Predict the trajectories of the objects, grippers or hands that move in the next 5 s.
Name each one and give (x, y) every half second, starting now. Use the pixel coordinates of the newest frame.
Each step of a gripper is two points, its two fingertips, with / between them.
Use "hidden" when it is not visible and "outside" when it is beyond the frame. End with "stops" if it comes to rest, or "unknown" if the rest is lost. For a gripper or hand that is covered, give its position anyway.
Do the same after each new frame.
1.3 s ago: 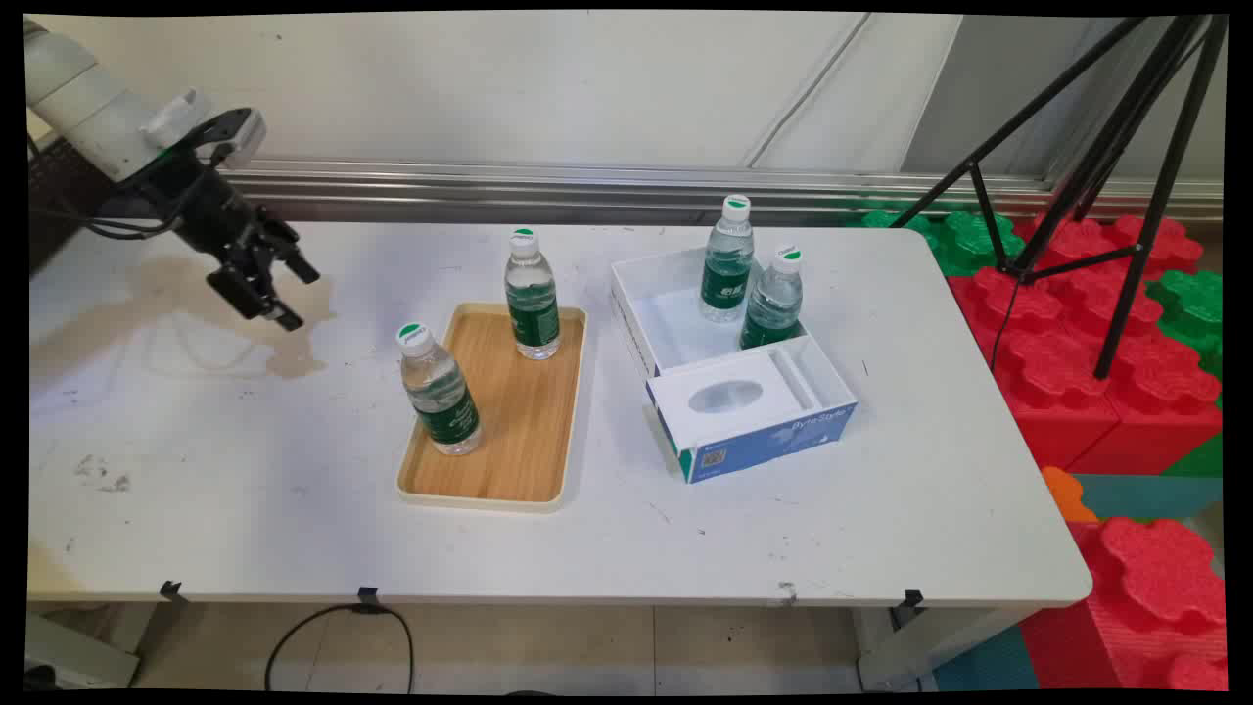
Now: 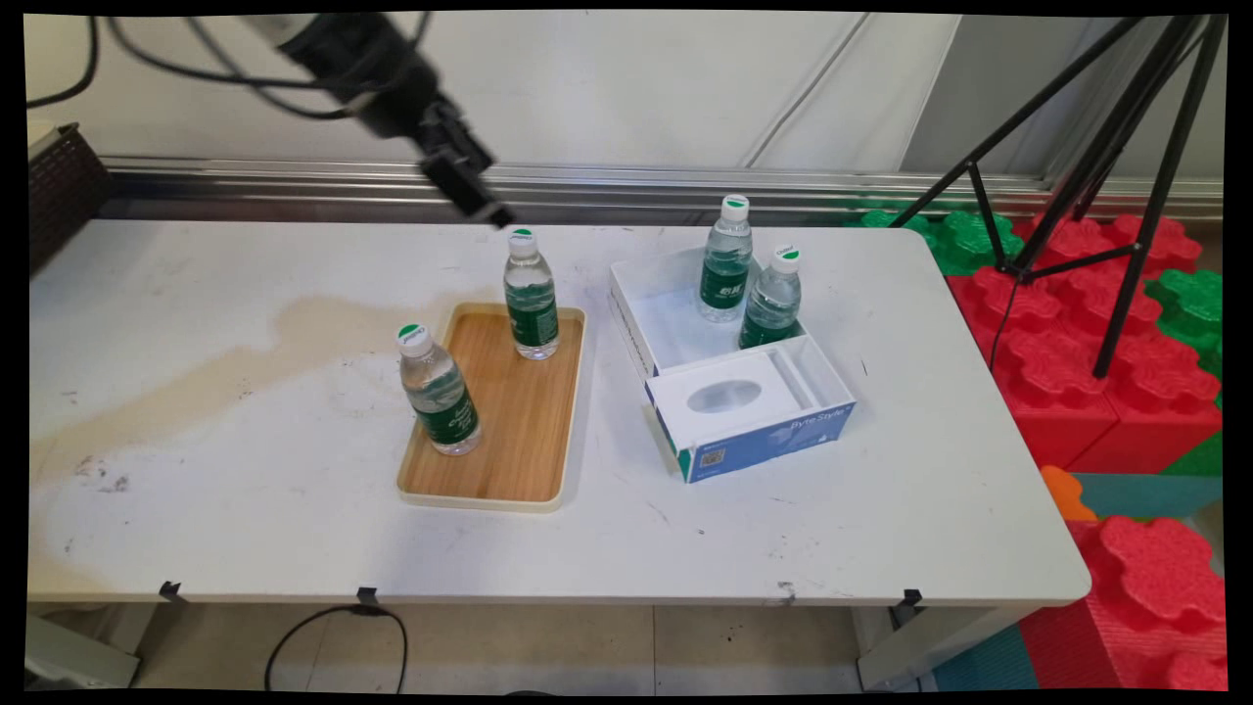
water bottle with green label: (771, 309) (771, 309) (771, 309) (771, 309) (771, 309) (771, 309) (771, 304) (769, 285) (764, 238) (693, 242) (621, 246)
black robot gripper: (505, 221)/(495, 180) (626, 250)/(618, 212) (731, 278)/(725, 242) (782, 303)/(775, 268) (794, 320)/(784, 282) (799, 323)/(787, 286) (794, 314)/(786, 290) (793, 293)/(785, 268) (791, 242)/(781, 214) (715, 250)/(709, 218) (639, 258)/(637, 221)

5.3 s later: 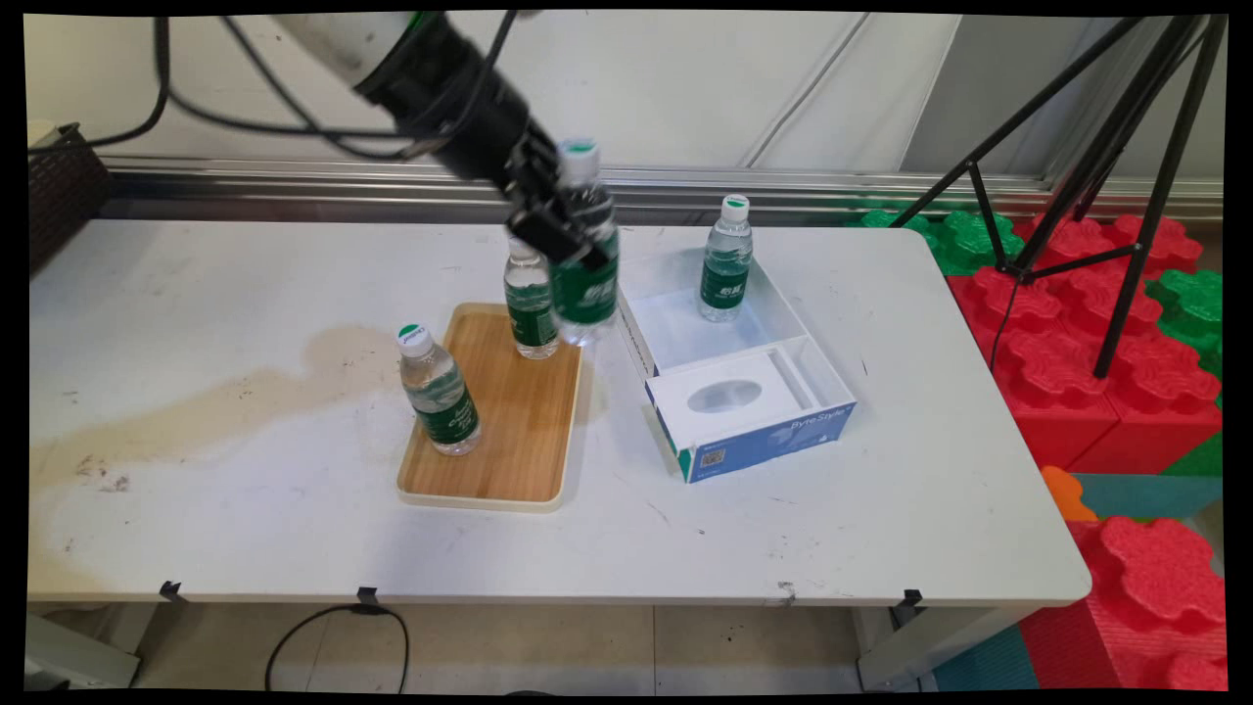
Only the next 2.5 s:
water bottle with green label: (583, 249) (545, 310) (503, 364) (506, 377) (517, 391) (528, 404)
black robot gripper: (599, 262)/(599, 223) (560, 325)/(564, 284) (517, 380)/(523, 337) (521, 395)/(527, 354) (530, 409)/(535, 369) (538, 424)/(544, 385)

